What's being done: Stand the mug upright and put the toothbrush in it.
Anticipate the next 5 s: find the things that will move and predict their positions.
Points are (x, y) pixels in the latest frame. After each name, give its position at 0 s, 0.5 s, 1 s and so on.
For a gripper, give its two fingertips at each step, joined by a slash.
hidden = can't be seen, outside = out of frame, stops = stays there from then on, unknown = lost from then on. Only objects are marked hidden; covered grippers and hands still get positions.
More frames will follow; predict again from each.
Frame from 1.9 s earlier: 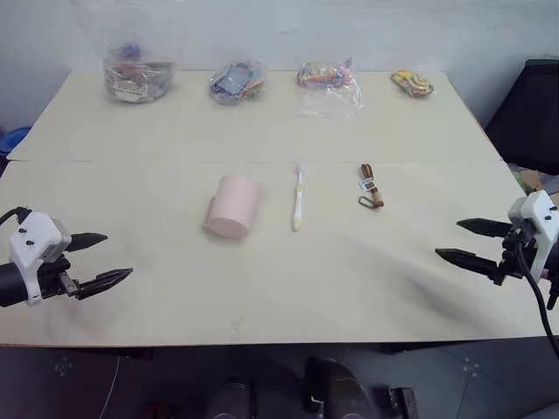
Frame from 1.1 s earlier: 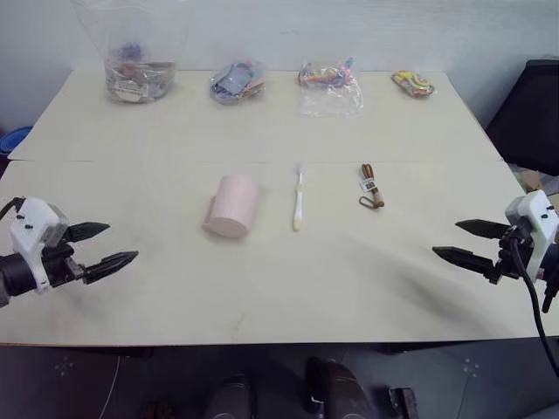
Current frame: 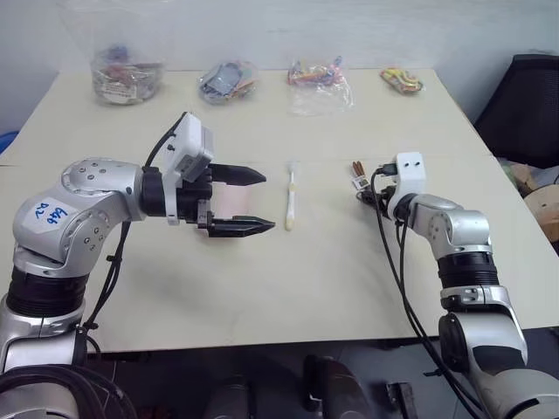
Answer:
pink mug: (226, 207) (239, 204) (231, 205) (230, 206) (243, 204) (244, 205) (240, 203) (237, 199) (234, 195) (216, 198) (197, 206)
white and yellow toothbrush: (291, 196) (305, 196) (298, 196) (297, 196) (308, 196) (305, 196) (307, 196) (307, 196) (307, 196) (305, 195) (289, 195)
brown bundled cord with tag: (363, 184) (440, 203) (488, 247) (484, 249) (499, 258) (495, 255) (498, 257) (498, 257) (498, 257) (495, 255) (478, 244)
left gripper: (266, 179)/(275, 224) (276, 169)/(285, 213) (294, 172)/(302, 216) (247, 167)/(259, 198) (203, 193)/(201, 198) (224, 200)/(222, 205) (218, 206)/(219, 213) (197, 203)/(214, 212) (175, 200)/(208, 212) (159, 209)/(193, 230) (169, 206)/(179, 252)
right gripper: (371, 190)/(355, 196) (451, 195)/(440, 218) (493, 244)/(481, 250) (440, 179)/(418, 199) (327, 172)/(319, 218) (323, 177)/(313, 219) (325, 179)/(313, 220) (329, 181)/(314, 218) (332, 183)/(315, 215) (327, 182)/(308, 205) (302, 180)/(282, 184)

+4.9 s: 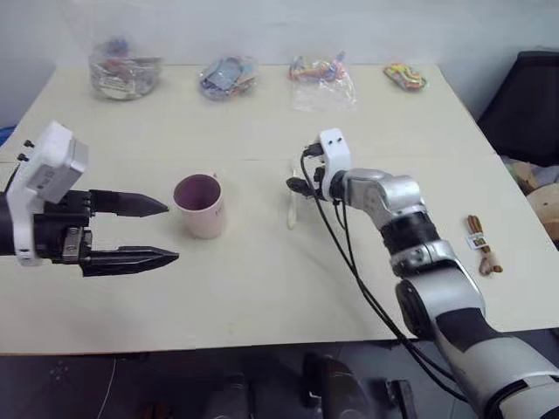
pink mug: (200, 205) (186, 209) (185, 209) (182, 211) (181, 211) (184, 209) (187, 208) (188, 208) (188, 208) (186, 208) (183, 209)
white and yellow toothbrush: (293, 195) (274, 196) (263, 178) (209, 146) (185, 141) (253, 180) (297, 210) (302, 219) (302, 219) (302, 218) (208, 113)
brown bundled cord with tag: (481, 246) (466, 237) (466, 237) (463, 235) (462, 234) (466, 236) (469, 237) (470, 237) (470, 237) (468, 237) (464, 236)
left gripper: (169, 209)/(179, 255) (170, 195)/(180, 239) (139, 203)/(156, 237) (114, 199)/(140, 231) (106, 192)/(136, 222) (132, 185)/(158, 216) (157, 180)/(179, 214) (179, 181)/(196, 221) (193, 186)/(206, 230) (199, 188)/(211, 233) (134, 184)/(156, 221)
right gripper: (307, 178)/(286, 182) (278, 186)/(266, 189) (261, 174)/(254, 177) (207, 140)/(199, 143) (182, 134)/(174, 138) (252, 175)/(243, 179) (298, 203)/(284, 210) (305, 207)/(283, 218) (312, 212)/(289, 225) (308, 214)/(297, 220) (209, 114)/(201, 118)

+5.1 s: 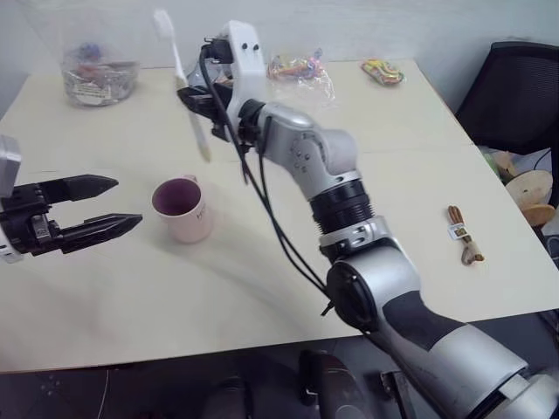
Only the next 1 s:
white and yellow toothbrush: (184, 86) (180, 126) (176, 167)
left gripper: (118, 182)/(142, 217) (112, 183)/(138, 217) (107, 184)/(133, 216)
right gripper: (185, 89)/(177, 93) (177, 115)/(162, 127) (168, 141)/(146, 162)

